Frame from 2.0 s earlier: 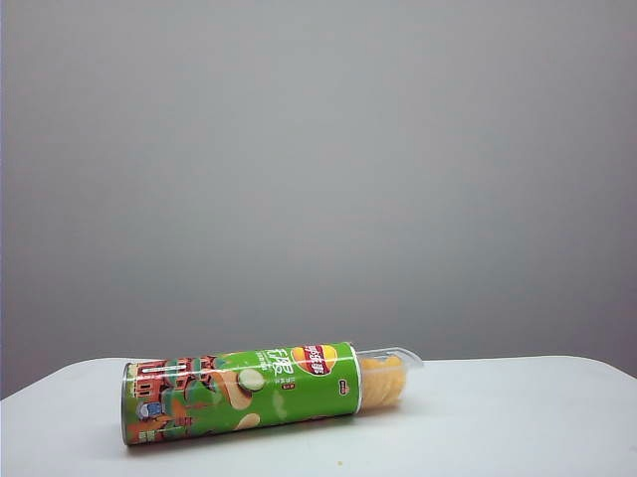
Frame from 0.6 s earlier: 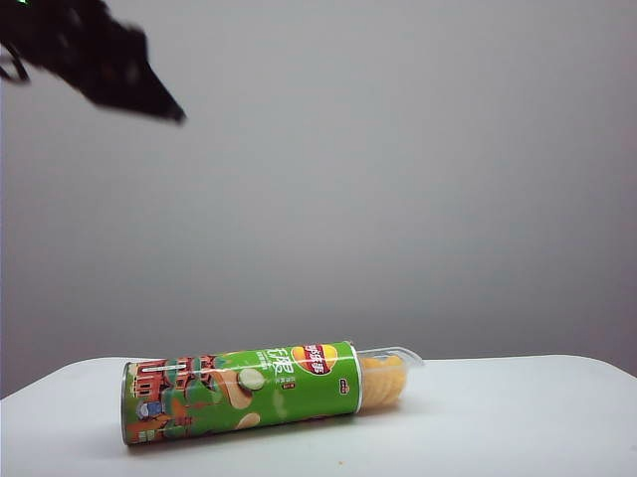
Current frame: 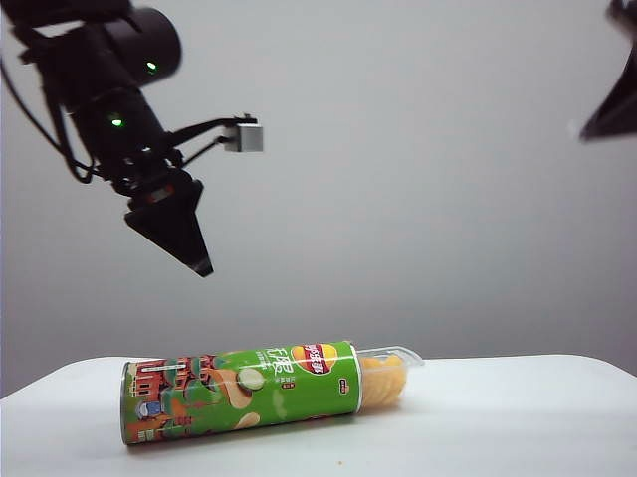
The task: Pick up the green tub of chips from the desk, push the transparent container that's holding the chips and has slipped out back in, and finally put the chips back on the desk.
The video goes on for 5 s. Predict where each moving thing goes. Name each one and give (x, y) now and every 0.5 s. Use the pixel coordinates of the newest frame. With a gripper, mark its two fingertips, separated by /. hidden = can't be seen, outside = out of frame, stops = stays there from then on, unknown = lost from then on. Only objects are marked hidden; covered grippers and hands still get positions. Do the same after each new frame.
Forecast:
green tub of chips: (241, 393) (241, 393) (241, 393) (241, 392) (239, 388) (239, 363) (237, 372) (233, 391) (235, 386) (245, 350) (284, 330)
transparent container holding chips: (302, 386) (302, 386) (302, 386) (301, 385) (299, 382) (295, 368) (294, 373) (291, 384) (290, 378) (299, 342) (348, 327)
robot's left gripper: (205, 256)/(212, 271) (188, 322)/(195, 347) (187, 357)/(194, 384) (209, 377)/(218, 409) (204, 375)/(209, 404) (208, 336)/(212, 364) (203, 364)/(206, 394) (198, 378)/(202, 417) (198, 390)/(202, 416) (208, 345)/(213, 368) (247, 332)/(244, 360)
robot's right gripper: (580, 152)/(583, 155) (548, 213)/(550, 216) (545, 210)/(547, 213) (544, 226)/(546, 229) (542, 223)/(545, 226) (541, 219)/(543, 221) (540, 218)/(543, 221) (540, 218)/(542, 220) (541, 225)/(543, 227) (525, 259)/(527, 262) (490, 220)/(495, 242)

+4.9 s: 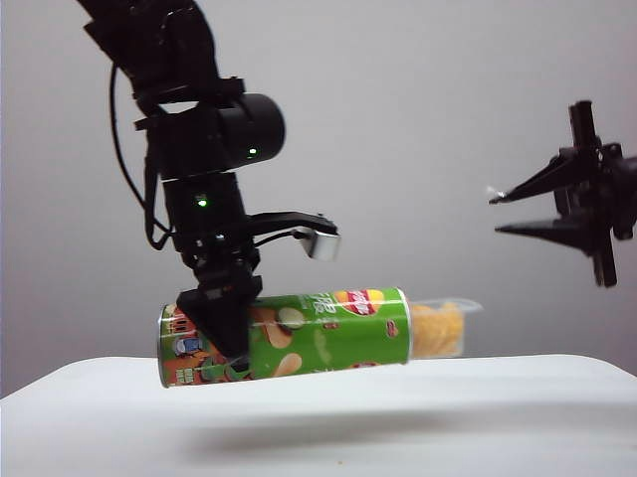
green tub of chips: (285, 336) (283, 303) (293, 302) (292, 304) (280, 306) (282, 305) (283, 307) (276, 311) (303, 303) (290, 296) (254, 331)
transparent container holding chips: (348, 332) (344, 300) (355, 299) (355, 301) (342, 307) (344, 305) (340, 306) (325, 311) hidden hidden hidden
robot's left gripper: (247, 334)/(246, 361) (248, 301)/(248, 327) (259, 302)/(258, 328) (257, 302)/(256, 328) (245, 303)/(244, 330) (247, 302)/(246, 329) (253, 303)/(252, 329) (252, 307)/(250, 334) (282, 301)/(287, 326) (274, 295)/(281, 319) (212, 327)/(216, 350)
robot's right gripper: (489, 210)/(495, 237) (486, 247)/(493, 272) (457, 260)/(458, 265) (457, 234)/(464, 261) (474, 242)/(482, 268) (463, 267)/(473, 294) (453, 280)/(455, 285) (424, 289)/(426, 294) (389, 280)/(391, 285) (434, 209)/(458, 289) (479, 270)/(479, 270)

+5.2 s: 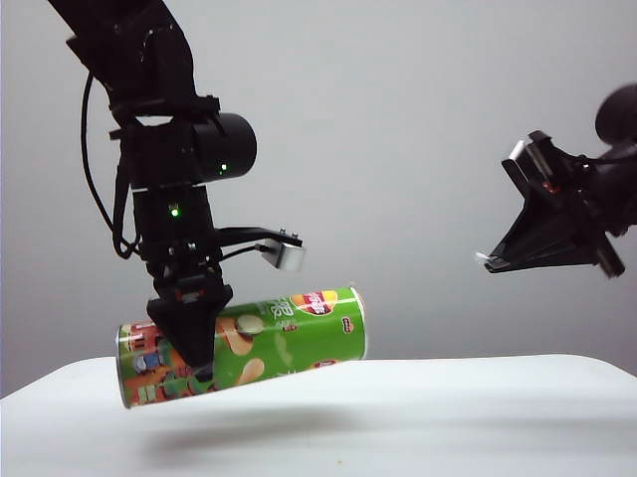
green tub of chips: (242, 346) (254, 385) (259, 399) stops
robot's left gripper: (208, 349)/(210, 372) (219, 386)/(225, 412) (215, 381)/(230, 419) (158, 265)/(176, 298) (54, 74)/(111, 87) outside/(16, 49) outside outside outside outside outside
robot's right gripper: (486, 271)/(488, 274) (498, 273)/(501, 275) (492, 269)/(495, 271) (504, 208)/(506, 210) outside outside outside outside outside outside outside

